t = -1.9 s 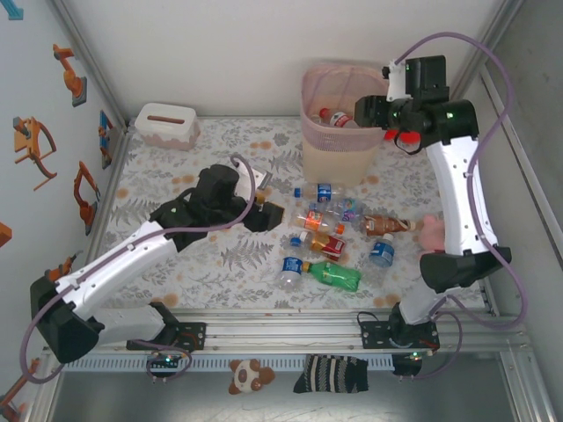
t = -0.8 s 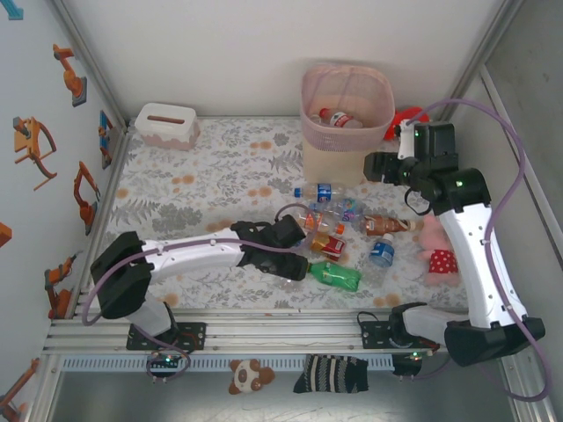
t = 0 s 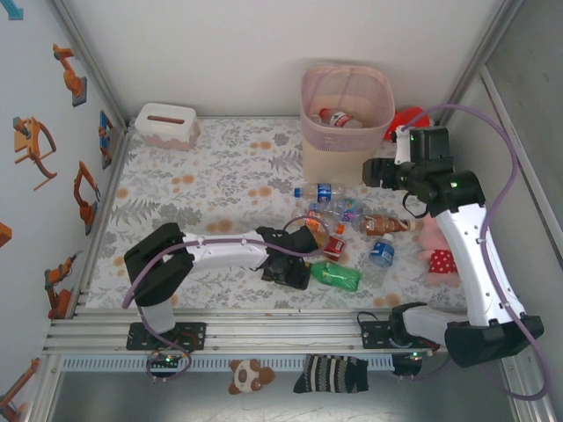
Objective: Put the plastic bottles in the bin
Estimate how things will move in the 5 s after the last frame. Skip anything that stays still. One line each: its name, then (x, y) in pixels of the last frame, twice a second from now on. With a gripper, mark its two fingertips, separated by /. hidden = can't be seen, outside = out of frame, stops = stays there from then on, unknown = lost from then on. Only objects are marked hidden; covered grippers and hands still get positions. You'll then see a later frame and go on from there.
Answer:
Pepsi bottle with blue cap: hidden hidden (289, 235) (297, 186) (307, 172) (308, 172) (308, 173) (307, 171) (315, 137) (341, 92) (347, 83)
robot's left gripper: (280, 277)/(301, 284) (280, 277)/(299, 282) (277, 249)/(294, 255) (291, 198)/(305, 207) (309, 181)/(315, 198) (314, 185)/(315, 205) (315, 184)/(315, 205) (311, 178)/(312, 204) (287, 175)/(296, 204) (274, 178)/(286, 205) (271, 180)/(283, 207)
robot's right gripper: (369, 169)/(398, 169) (368, 169)/(396, 169) (361, 165)/(387, 165) (345, 152)/(365, 151) (336, 158)/(349, 143) (314, 187)/(314, 156) (306, 185)/(305, 164) (305, 182)/(304, 166) (308, 149)/(314, 134) (336, 81)/(350, 83) (344, 75)/(352, 88)

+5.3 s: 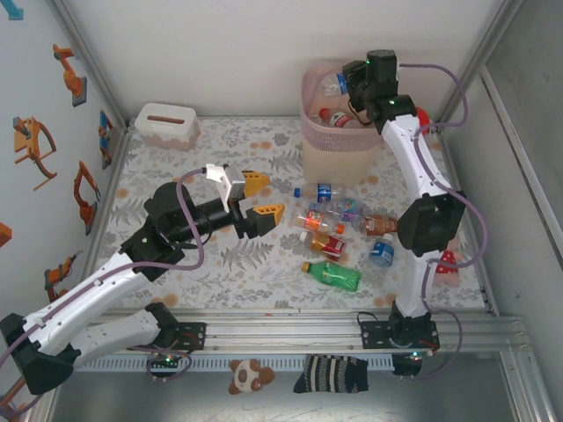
Pepsi bottle with blue cap: (347, 83) (347, 90) (346, 97) (346, 99) (346, 101) stops
robot's left gripper: (269, 181)/(282, 208) (269, 182)/(282, 208) (265, 183)/(279, 209) (264, 185)/(278, 211) (267, 185)/(281, 210) (267, 184)/(282, 209) (267, 184)/(281, 208) (268, 187)/(285, 206) (276, 187)/(295, 200) (280, 201)/(300, 197) (282, 216)/(300, 200)
robot's right gripper: (348, 71)/(352, 87) (343, 86)/(343, 102) (348, 86)/(348, 110) (358, 73)/(357, 100) (337, 59)/(340, 82) (320, 63)/(324, 84) (326, 73)/(332, 96) (337, 57)/(350, 78) (355, 83)/(375, 99) (376, 115)/(399, 129) (386, 121)/(410, 135)

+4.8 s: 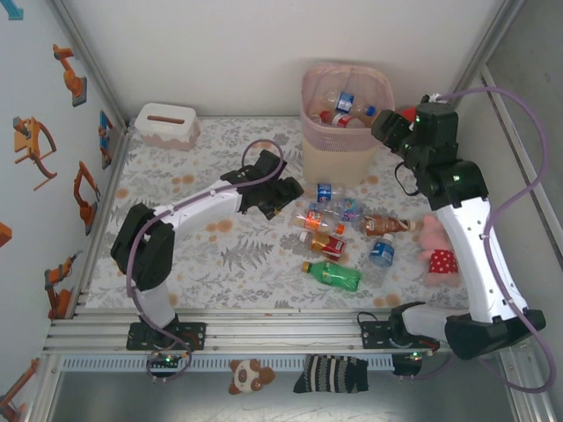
clear bottle with orange label: (318, 222) (318, 222) (318, 222) (317, 222) (316, 210) (313, 181) (310, 152) (304, 141) (302, 132) (302, 131) (311, 123)
robot's left gripper: (281, 208)/(299, 195) (288, 224)/(304, 206) (294, 229)/(307, 210) (297, 226)/(306, 210) (293, 223)/(302, 207) (293, 189)/(298, 172) (291, 162)/(291, 143) (287, 152)/(285, 132) (284, 144)/(281, 124) (283, 144)/(280, 124) (274, 145)/(271, 120)
robot's right gripper: (383, 119)/(406, 134) (388, 122)/(413, 137) (393, 124)/(419, 138) (397, 126)/(422, 140) (400, 128)/(426, 142) (388, 134)/(412, 143) (352, 129)/(372, 132) (336, 110)/(347, 114) (326, 115)/(334, 118) (326, 115)/(329, 116) (336, 104)/(341, 105)

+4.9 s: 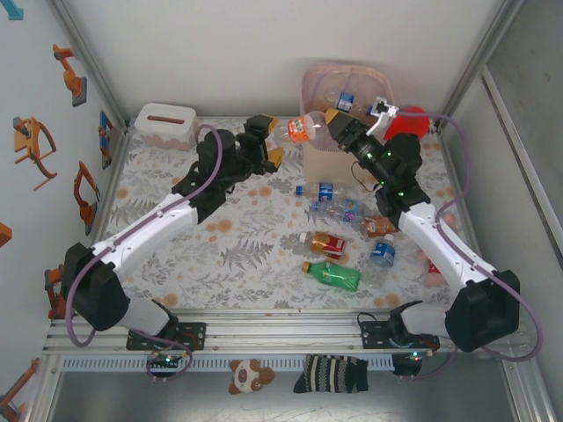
clear bottle with orange label: (305, 128) (335, 104) (346, 103) (339, 106) (333, 105) stops
robot's left gripper: (280, 146)/(277, 121) (253, 152)/(256, 129) (243, 163)/(251, 141) (235, 169)/(243, 148) (229, 169)/(237, 147) (234, 171)/(244, 151) (250, 178)/(263, 161) (277, 198)/(286, 181) (300, 204)/(306, 187) (304, 193)/(306, 177) (302, 193)/(305, 177)
robot's right gripper: (330, 111)/(334, 112) (362, 76)/(369, 78) (354, 87)/(363, 86) (337, 88)/(345, 86) (328, 103)/(343, 97) (333, 99)/(349, 92) (341, 106)/(358, 100) (358, 120)/(377, 115) (369, 129)/(389, 124) (375, 135)/(395, 128) (377, 138)/(398, 132)

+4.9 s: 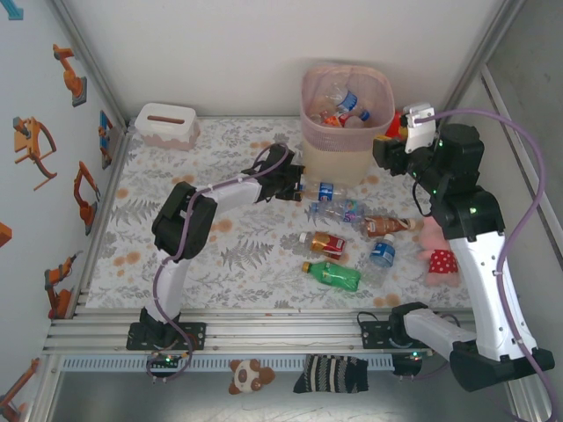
water bottle with blue label and cap: (322, 192) (322, 192) (317, 190) (310, 187) (295, 180) (283, 178) (285, 186) (285, 186) (285, 184) (300, 146) (331, 101)
robot's left gripper: (303, 192)/(306, 175) (300, 199)/(303, 184) (299, 194)/(300, 186) (289, 185)/(291, 177) (268, 168)/(272, 161) (261, 154)/(267, 155) (266, 158)/(272, 162) (267, 159)/(272, 163) (265, 156)/(273, 162) (244, 149)/(261, 162) (239, 153)/(256, 165)
robot's right gripper: (377, 137)/(398, 131) (377, 139)/(398, 133) (378, 140)/(399, 134) (379, 140)/(400, 134) (365, 144)/(384, 137) (334, 157)/(347, 147) (291, 190)/(304, 165) (275, 194)/(288, 170) (276, 193)/(283, 175) (285, 167)/(295, 153) (326, 88)/(342, 85)

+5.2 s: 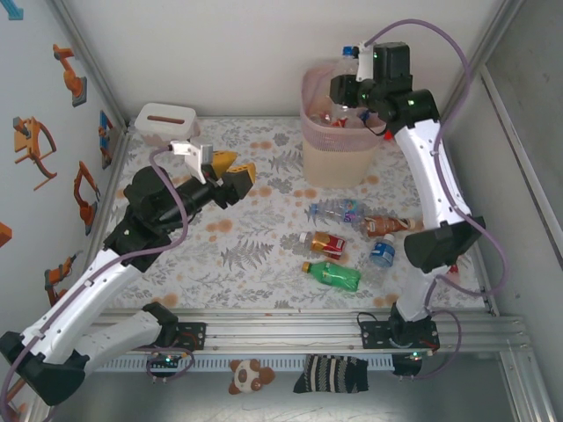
water bottle with blue label and cap: (344, 87) (344, 103) (347, 116) (348, 121) stops
robot's left gripper: (236, 154)/(253, 167) (224, 166)/(243, 177) (221, 167)/(241, 178) (223, 167)/(243, 178) (226, 167)/(248, 179) (232, 167)/(253, 178) (233, 167)/(254, 178) (223, 168)/(245, 177) (216, 168)/(239, 177) stops
robot's right gripper: (334, 86)/(349, 86) (336, 113)/(350, 114) (337, 129)/(356, 131) (336, 123)/(361, 125) (344, 112)/(369, 114) (355, 132)/(380, 130) (344, 182)/(364, 169) (320, 224)/(332, 205) (318, 251)/(329, 230) (322, 258)/(331, 238) (323, 255)/(330, 240)

